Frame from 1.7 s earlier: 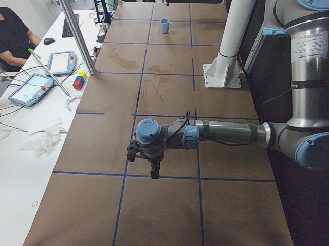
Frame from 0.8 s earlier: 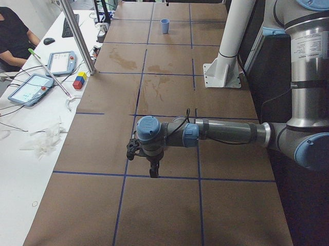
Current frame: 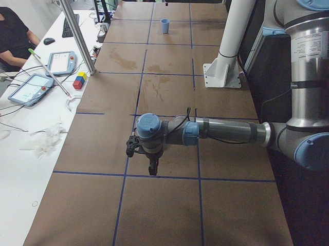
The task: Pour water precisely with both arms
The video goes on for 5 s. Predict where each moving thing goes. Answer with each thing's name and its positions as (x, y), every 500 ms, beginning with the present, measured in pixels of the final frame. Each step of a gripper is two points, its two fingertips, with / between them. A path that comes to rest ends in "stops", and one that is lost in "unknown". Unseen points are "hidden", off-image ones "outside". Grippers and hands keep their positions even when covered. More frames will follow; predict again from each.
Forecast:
robot's left gripper: (155, 172)/(158, 154) (154, 172)/(157, 154) (155, 167)/(158, 150) (154, 158)/(156, 142) (154, 154)/(155, 140) (155, 152)/(155, 138) (155, 152)/(156, 138) (156, 148)/(156, 140) (154, 137)/(154, 137) (156, 118)/(156, 118) (162, 96)/(162, 96)

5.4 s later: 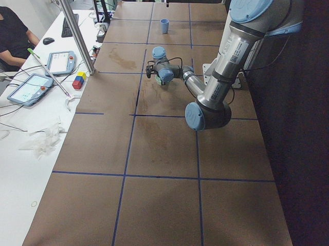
light green bowl: (162, 79) (164, 74) stops
robot's left gripper: (165, 84)/(165, 84) (166, 78)/(166, 78) (166, 77)/(166, 77) (165, 78)/(165, 70) (163, 77)/(163, 66) stops
robot's right gripper: (168, 8)/(168, 4) (168, 8)/(167, 5) (169, 9)/(168, 6) (171, 10)/(169, 6) (174, 13)/(172, 10) (175, 17)/(174, 15) (175, 19)/(173, 16) (174, 21)/(172, 17) (172, 22)/(171, 18) (172, 25)/(170, 20) (170, 26)/(169, 21)

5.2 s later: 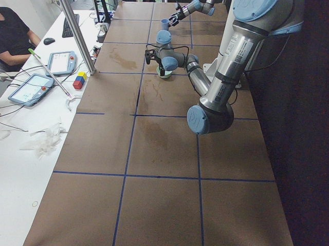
blue cup: (165, 26) (165, 26) (165, 26) (165, 26) (165, 26) (165, 26) (165, 26) (165, 26) (162, 27) (159, 30) (157, 34)
robot's right gripper: (169, 26)/(168, 21) (168, 27)/(167, 22) (166, 28)/(166, 23) (166, 29)/(166, 24) (166, 30)/(166, 25) (166, 30)/(165, 25) (165, 29)/(164, 24) (164, 29)/(164, 23) (161, 29)/(161, 24) (157, 34)/(155, 29) (155, 39)/(153, 32)

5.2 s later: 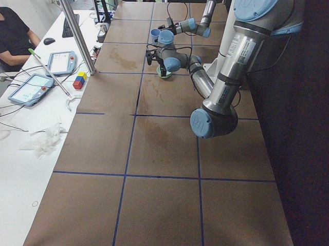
robot's right gripper: (156, 43)/(154, 35) (160, 49)/(158, 41) (163, 53)/(161, 44) (163, 56)/(161, 47) stops

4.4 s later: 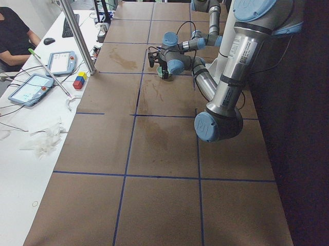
blue cup: hidden hidden hidden hidden (162, 44) (160, 38) (159, 33) (160, 28) (161, 27) stops
robot's right gripper: (163, 57)/(160, 49) (164, 57)/(161, 48) (165, 58)/(163, 48) (164, 56)/(163, 47) (162, 50)/(162, 42) (158, 44)/(159, 37) (159, 37)/(159, 31) (159, 29)/(160, 24) (160, 27)/(161, 22) stops

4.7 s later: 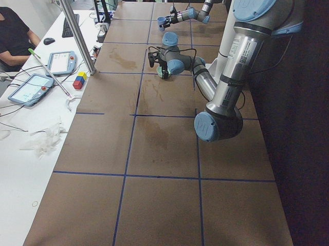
robot's right gripper: (160, 26)/(161, 22) (159, 26)/(160, 21) (158, 28)/(159, 23) (158, 28)/(159, 23) (159, 28)/(160, 23) (158, 26)/(159, 21) (157, 24)/(158, 19) (157, 21)/(158, 16) (155, 19)/(156, 14) (154, 16)/(154, 10) (155, 8)/(155, 3)

